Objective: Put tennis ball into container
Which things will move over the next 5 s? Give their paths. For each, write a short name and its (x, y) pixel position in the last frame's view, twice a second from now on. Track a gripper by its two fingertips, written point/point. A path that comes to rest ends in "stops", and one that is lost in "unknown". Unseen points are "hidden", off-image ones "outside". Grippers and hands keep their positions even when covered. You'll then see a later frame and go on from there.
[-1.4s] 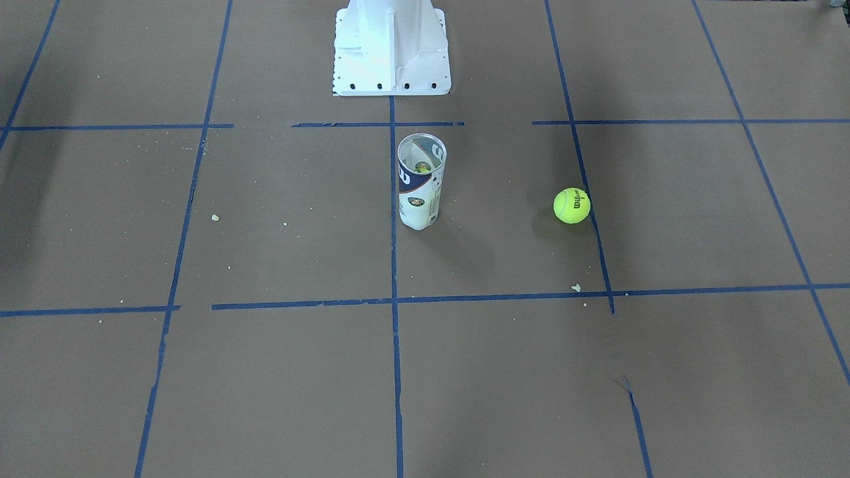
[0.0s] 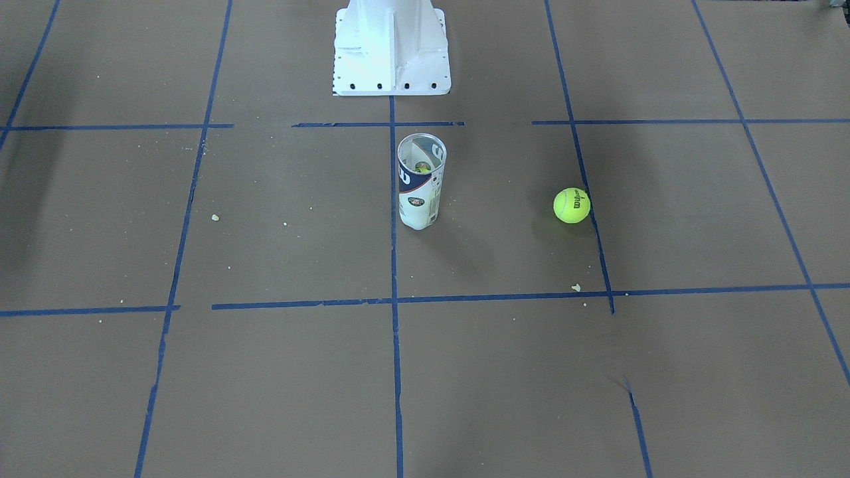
yellow tennis ball: (571, 204) (571, 204) (571, 204) (571, 204) (571, 204) (572, 205) (573, 206) (574, 204) (575, 189) (577, 164) (551, 142)
robot's left gripper: outside outside/(818, 180) (730, 193)/(681, 189) (642, 205)/(597, 206) (611, 210)/(568, 213) (602, 212)/(560, 215) (595, 214)/(554, 217) (588, 216)/(556, 217) (585, 205)/(558, 206) (598, 177)/(567, 180) (562, 146)/(528, 152)

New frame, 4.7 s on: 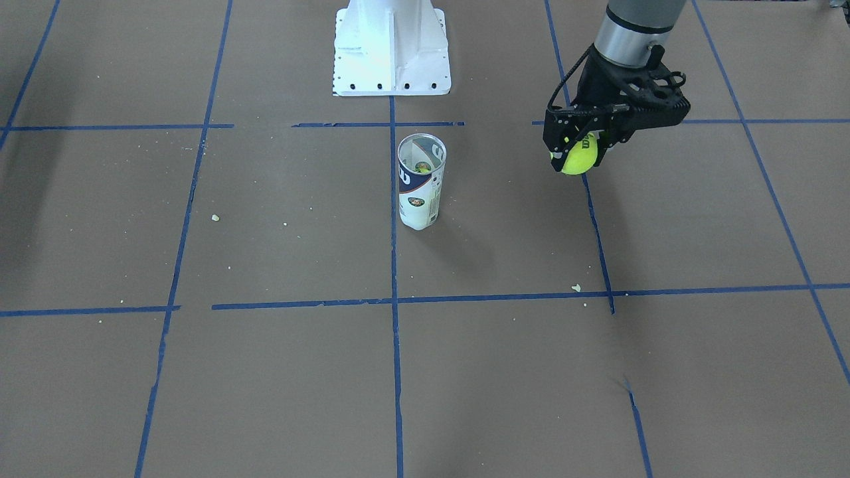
yellow tennis ball: (578, 154) (534, 135) (496, 134) (458, 136) (425, 139) (423, 154) (422, 162) stops
robot's left gripper: (591, 165)/(557, 169) (534, 143)/(500, 150) (458, 138)/(424, 148) (441, 140)/(408, 151) (441, 144)/(409, 155) (450, 138)/(402, 155) (454, 135)/(402, 151) (513, 146)/(456, 151) (665, 200)/(606, 191) outside/(795, 199) outside

